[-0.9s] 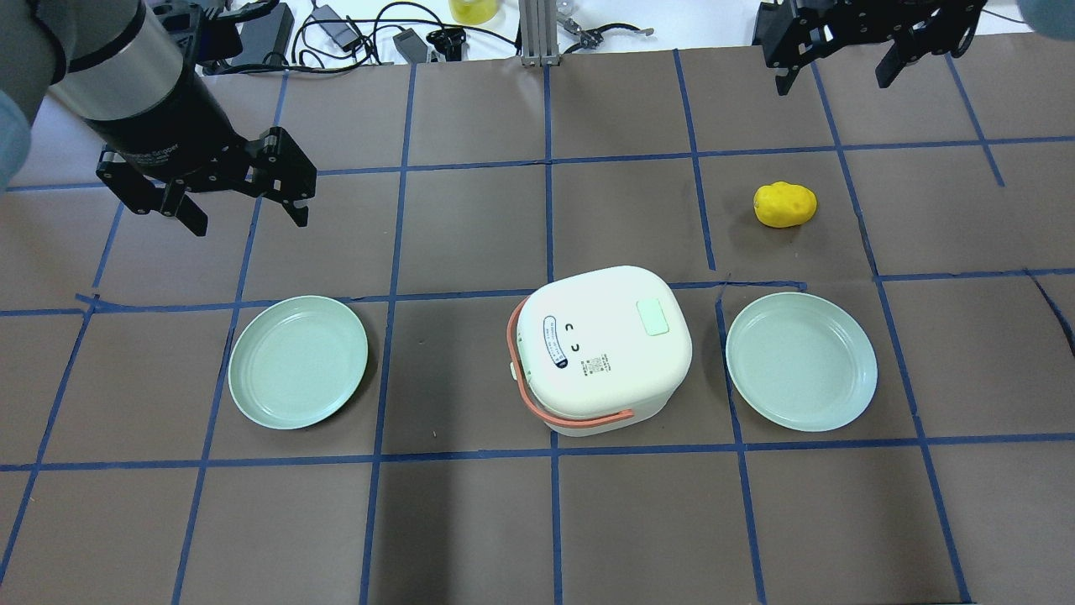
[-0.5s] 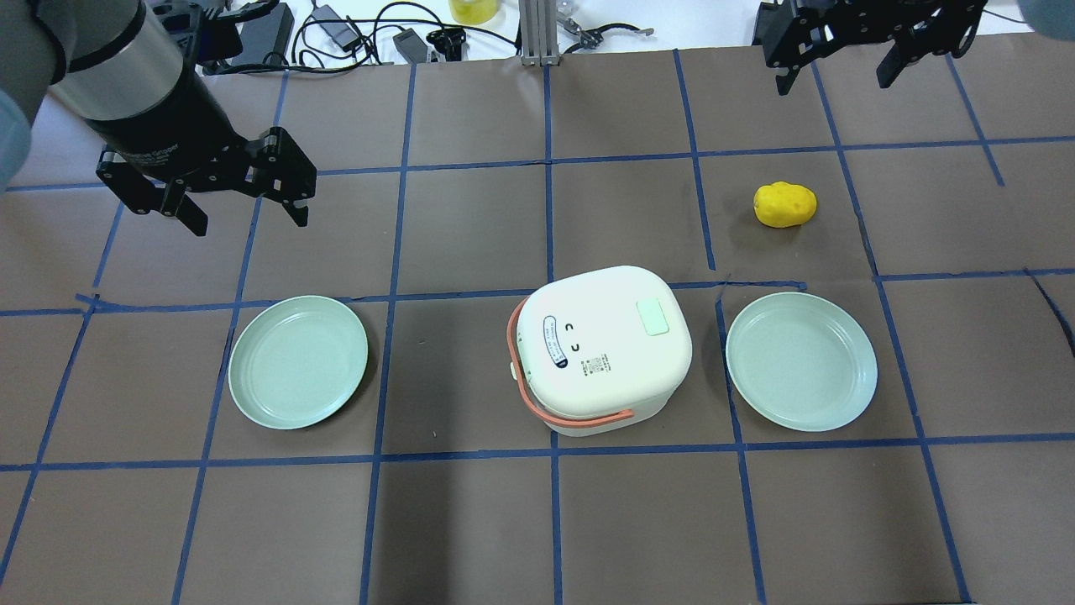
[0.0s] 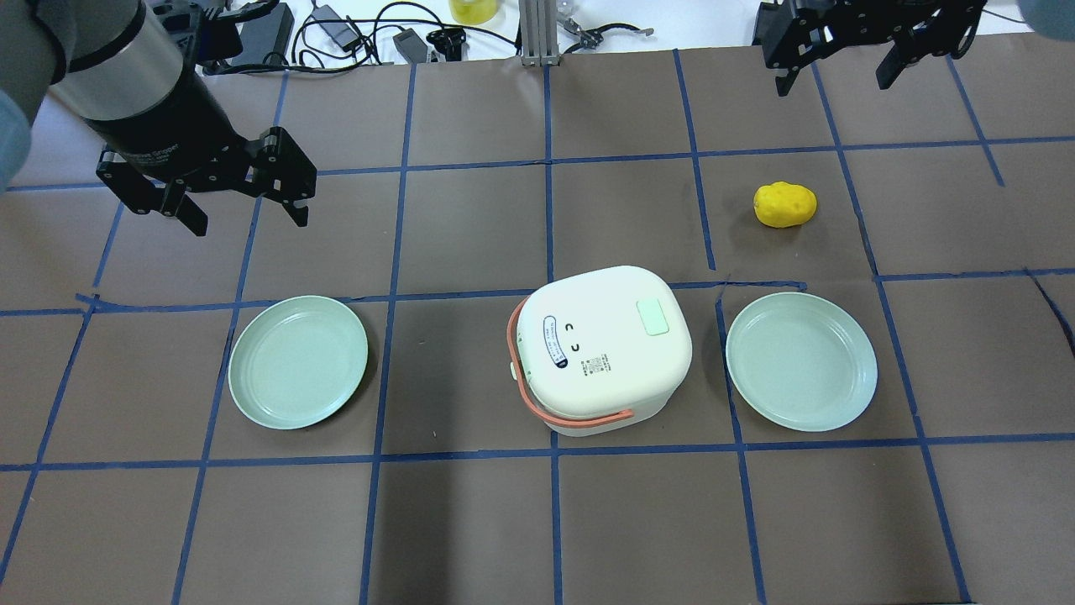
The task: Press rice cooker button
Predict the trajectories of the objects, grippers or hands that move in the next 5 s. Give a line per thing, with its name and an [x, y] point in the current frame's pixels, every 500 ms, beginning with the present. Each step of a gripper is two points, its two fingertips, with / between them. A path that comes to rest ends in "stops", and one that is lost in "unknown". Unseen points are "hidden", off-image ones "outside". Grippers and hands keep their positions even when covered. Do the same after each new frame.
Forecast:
white rice cooker lid: [603, 341] [603, 341] [603, 341] [603, 341] [603, 341] [603, 341] [604, 337] [572, 324] [541, 320] stops
robot's right gripper: [785, 87]/[879, 80] [786, 87]/[879, 81] [782, 96]/[872, 90] [733, 186]/[773, 184] [676, 293]/[682, 293] [654, 325]/[657, 325] [649, 316]/[658, 316] [675, 219]/[750, 218] [781, 123]/[876, 119] [809, 107]/[904, 101] [783, 107]/[876, 101]

